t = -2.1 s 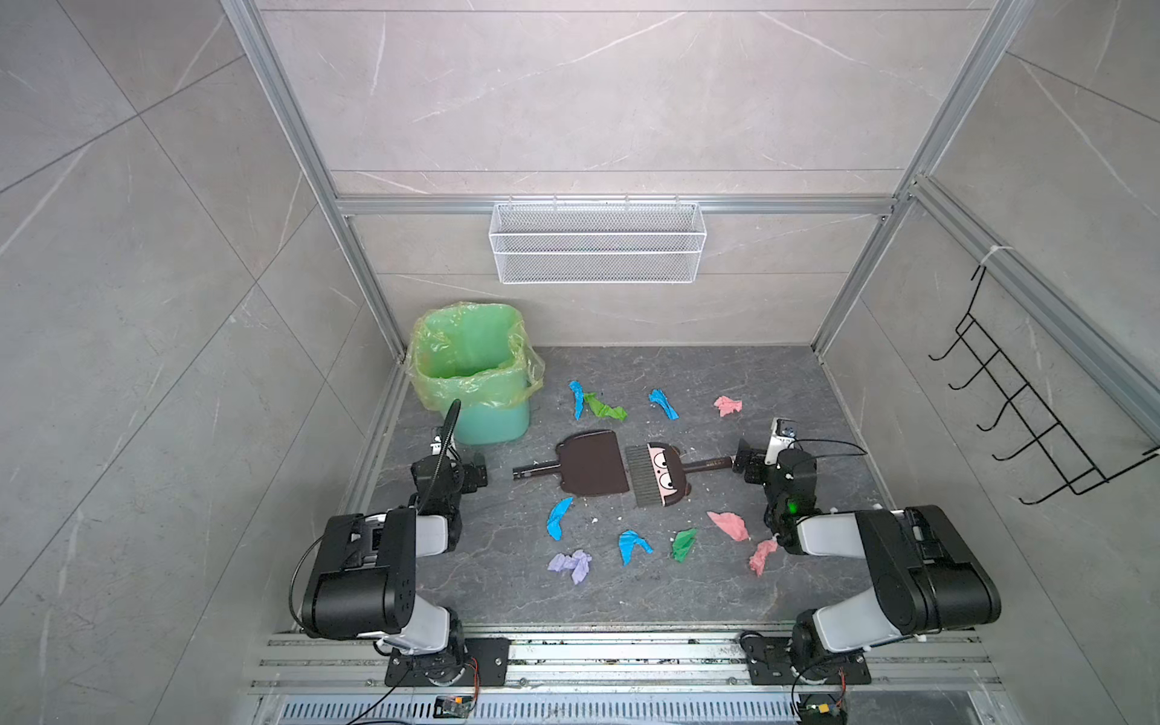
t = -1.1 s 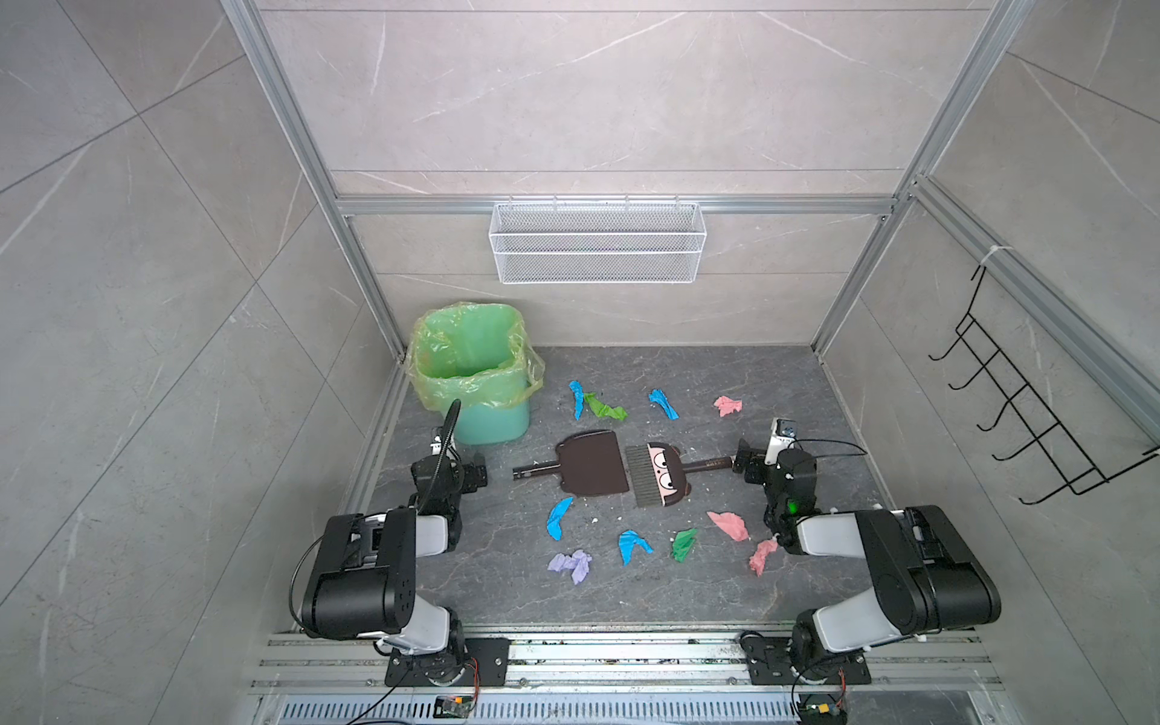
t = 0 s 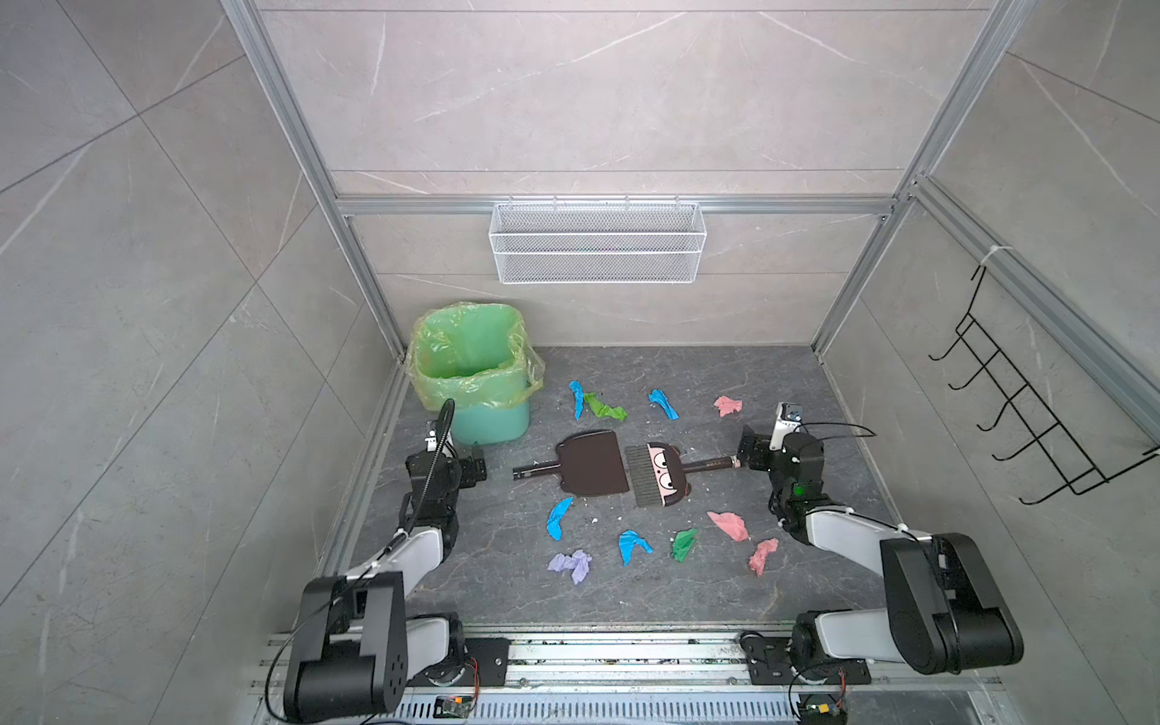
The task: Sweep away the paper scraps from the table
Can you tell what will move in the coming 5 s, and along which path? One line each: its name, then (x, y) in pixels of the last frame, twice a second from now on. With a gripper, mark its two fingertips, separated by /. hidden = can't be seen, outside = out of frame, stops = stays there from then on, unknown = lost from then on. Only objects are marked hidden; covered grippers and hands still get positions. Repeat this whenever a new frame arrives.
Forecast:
robot's left gripper: (431, 450)/(476, 445) (462, 438)/(509, 441) (538, 417)/(576, 437) (624, 418)/(645, 440) (684, 431)/(696, 447) (696, 446)/(707, 460) (702, 460)/(711, 471) (703, 462)/(708, 468) (703, 462)/(707, 468) (704, 456)/(708, 462) (710, 455)/(713, 463)
robot's right gripper: (745, 428)/(790, 433) (753, 415)/(799, 426) (748, 418)/(792, 427) (751, 417)/(795, 426) (760, 420)/(805, 432) (760, 422)/(806, 434) (761, 421)/(806, 434) (765, 423)/(812, 438) (784, 425)/(832, 441) (782, 419)/(830, 434) (762, 413)/(807, 425)

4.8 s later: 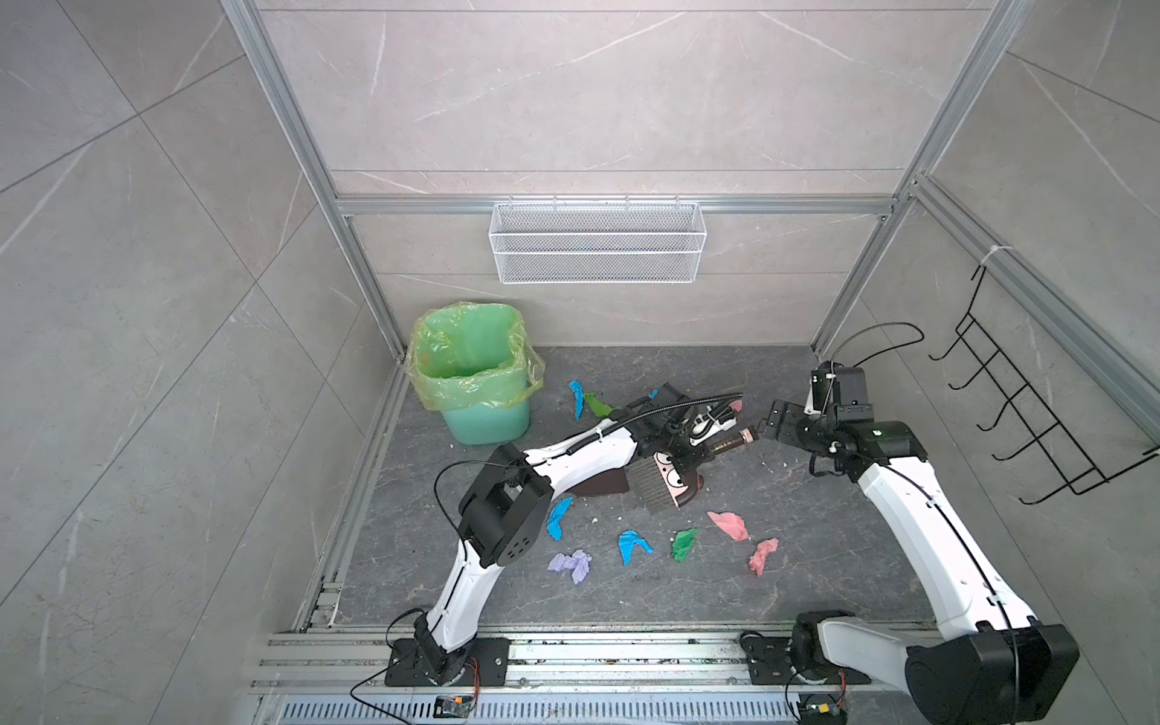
brown hand brush: (676, 473) (660, 482) (656, 483) (652, 485) (649, 486) (646, 487) (641, 489) (637, 491) (633, 493) stops
robot's left gripper: (712, 448)/(716, 456) (696, 460)/(698, 468) (686, 464)/(688, 473) (685, 467)/(686, 476) (684, 468)/(685, 477) (684, 469)/(684, 478) (678, 474)/(678, 483) (674, 476)/(674, 485) (672, 476)/(672, 485) (668, 476)/(668, 486) (663, 482)/(662, 492)
robot's right gripper: (770, 419)/(817, 433) (743, 425)/(782, 434) (718, 441)/(745, 450) (709, 451)/(727, 461) (704, 458)/(716, 466) (698, 461)/(707, 467) (692, 467)/(699, 473) stops

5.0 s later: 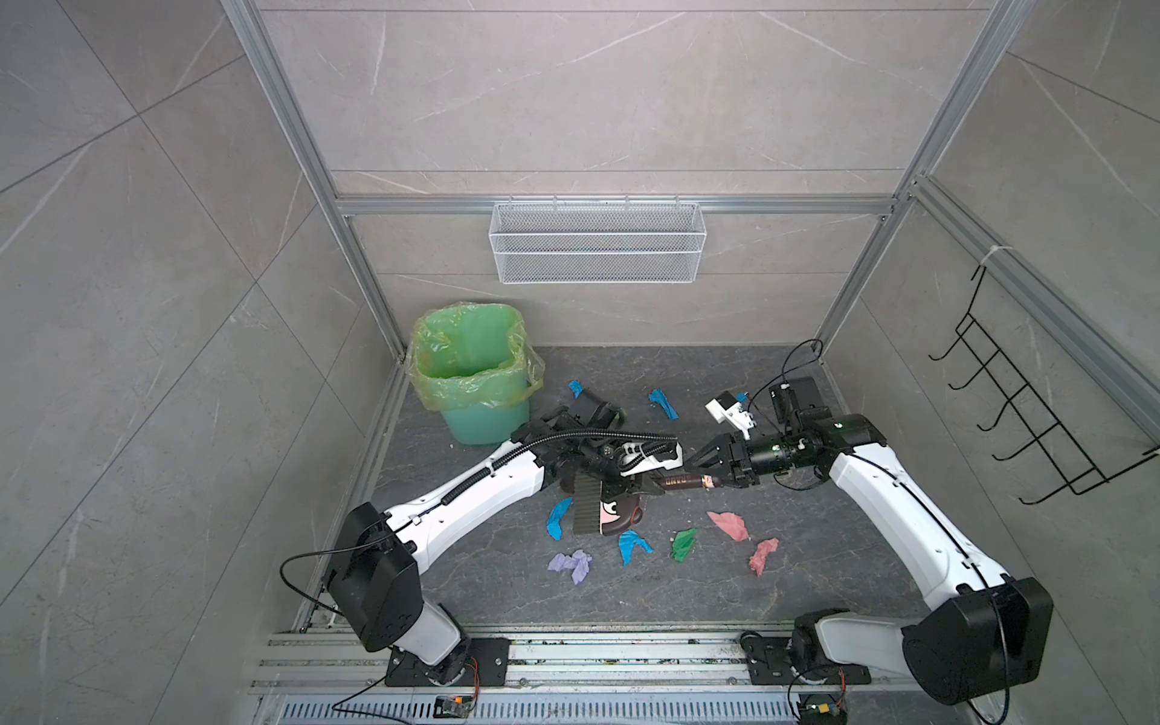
brown hand brush: (625, 497) (627, 494) (630, 493) (631, 493) (631, 495) (642, 486) (657, 456) (668, 444) stops
robot's left gripper: (663, 482)/(662, 492) (665, 476)/(665, 486) (667, 474)/(667, 484) (667, 474)/(667, 484) (664, 475)/(664, 485) (648, 455)/(653, 486) (582, 437)/(595, 461) (539, 456)/(553, 473) (530, 458)/(543, 473) stops
robot's right gripper: (684, 467)/(692, 474) (685, 468)/(691, 474) (686, 469)/(690, 473) (685, 472)/(689, 475) (683, 474)/(687, 477) (686, 465)/(691, 467) (696, 443)/(703, 444) stops

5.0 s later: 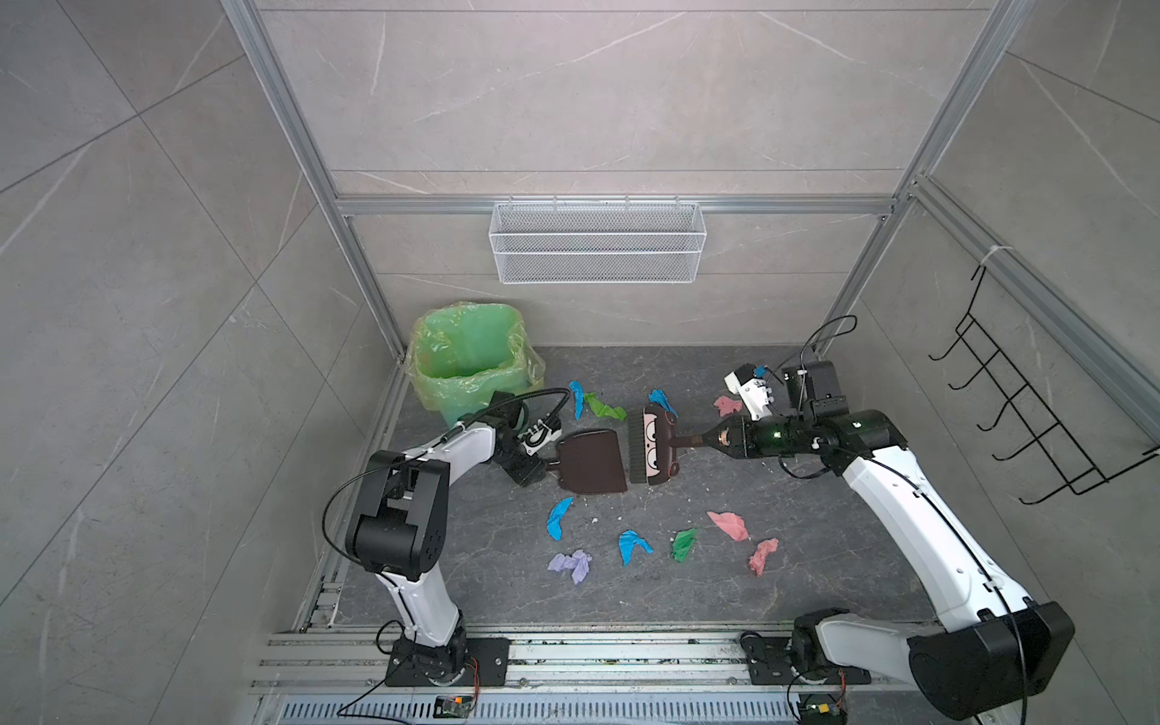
brown hand brush: (667, 444) (664, 447) (665, 448) (667, 448) (670, 446) (672, 446) (691, 438) (725, 436) (755, 454) (761, 482) (730, 488)
brown dustpan: (585, 462) (585, 462) (585, 462) (587, 467) (589, 471) (586, 464) (589, 464) (595, 459) (601, 466) (601, 474) (604, 476)
robot's left gripper: (529, 461)/(542, 476) (529, 458)/(543, 477) (532, 456)/(544, 474) (536, 473)/(547, 487) (540, 480)/(552, 494) (545, 486)/(553, 495) (548, 487)/(555, 495) (551, 475)/(557, 484) (555, 482)/(561, 491) stops
robot's right gripper: (704, 439)/(711, 439) (701, 442)/(708, 442) (704, 444)/(711, 444) (704, 443)/(711, 443) (707, 442)/(714, 442) (707, 442)/(714, 442) (715, 437)/(723, 437) (744, 430)/(755, 430) (764, 442)/(776, 441) (769, 469)/(782, 467) (740, 483)/(751, 482)

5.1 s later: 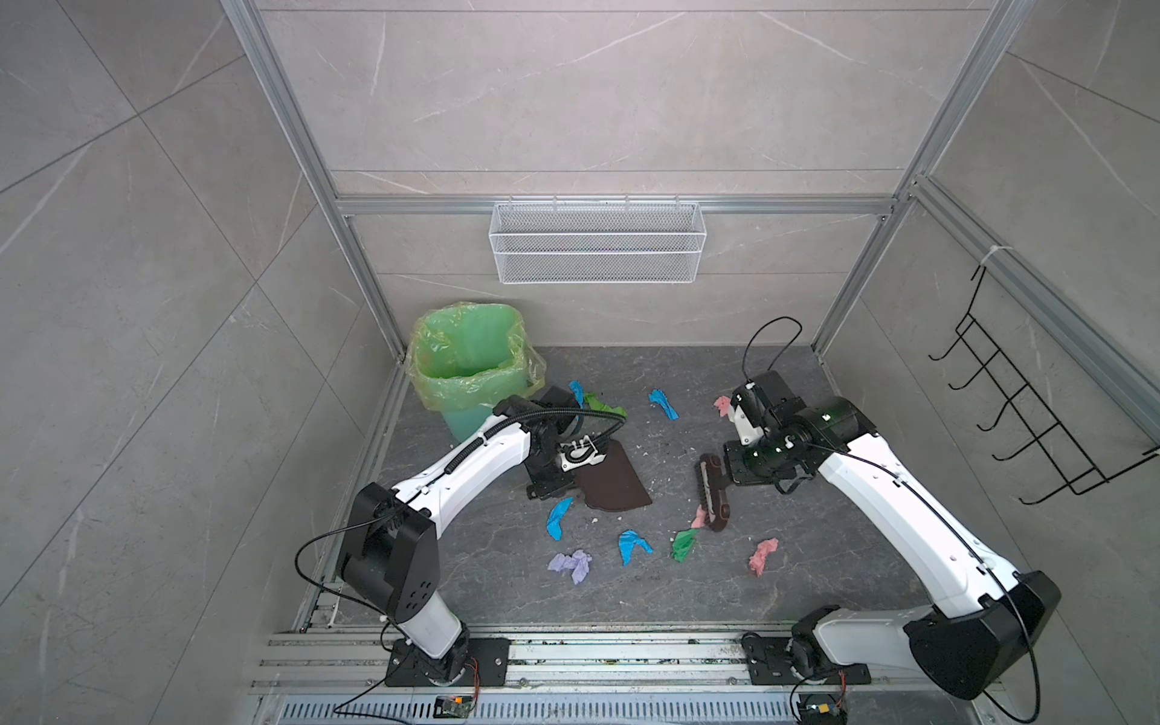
brown hand brush: (723, 488) (701, 449) (733, 442) (724, 451) (705, 463) (688, 469) (673, 469) (689, 469) (760, 473) (778, 513) (784, 530)
pink paper scrap: (707, 517) (672, 482) (675, 484) (670, 482) (663, 480) (652, 476) (637, 472) stops
robot's right gripper: (730, 474)/(741, 473) (714, 442)/(724, 440) (742, 433)/(754, 431) (732, 446)/(744, 443) (711, 457)/(722, 454) (687, 459)/(697, 456) (676, 461)/(686, 458) (690, 455)/(700, 451) (762, 459)/(775, 456) (775, 487)/(789, 487) (780, 516)/(794, 517)

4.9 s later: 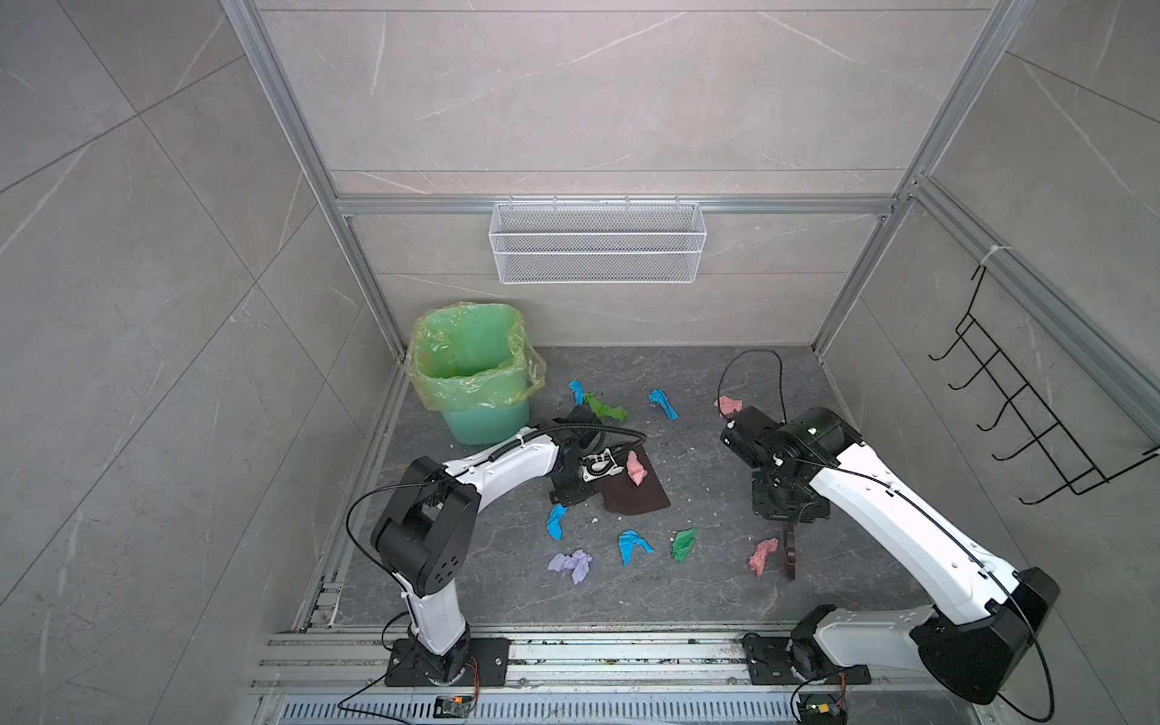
brown hand brush: (790, 535) (743, 498) (696, 461) (702, 451) (684, 466) (665, 464) (689, 446) (723, 436) (723, 439) (719, 443) (710, 448)
brown dustpan: (623, 482) (624, 485) (625, 487) (627, 486) (629, 487) (627, 486) (629, 477) (634, 448) (631, 388) (563, 347) (501, 333)
pink paper scrap: (636, 469) (637, 473) (638, 476) (640, 475) (640, 477) (622, 480) (622, 471) (627, 441) (625, 382) (556, 343) (496, 335)
narrow pink paper scrap: (763, 555) (717, 522) (670, 490) (669, 486) (667, 486) (641, 488) (636, 480) (640, 449) (638, 395) (573, 348) (514, 333)
robot's left gripper: (579, 488)/(582, 498) (578, 491)/(582, 501) (579, 494)/(583, 505) (581, 493)/(584, 503) (581, 497)/(585, 507) (580, 500)/(584, 510) (585, 490)/(590, 499) (586, 463)/(591, 472) (578, 413)/(585, 423) (522, 377)/(532, 384) (462, 373)/(475, 378)
robot's right gripper: (782, 511)/(796, 512) (746, 498)/(759, 499) (698, 449)/(710, 450) (711, 439)/(723, 437) (688, 456)/(699, 453) (661, 455)/(671, 453) (692, 441)/(703, 438) (727, 437)/(739, 435) (725, 439)/(736, 437) (720, 443)/(731, 440) (713, 447)/(725, 445)

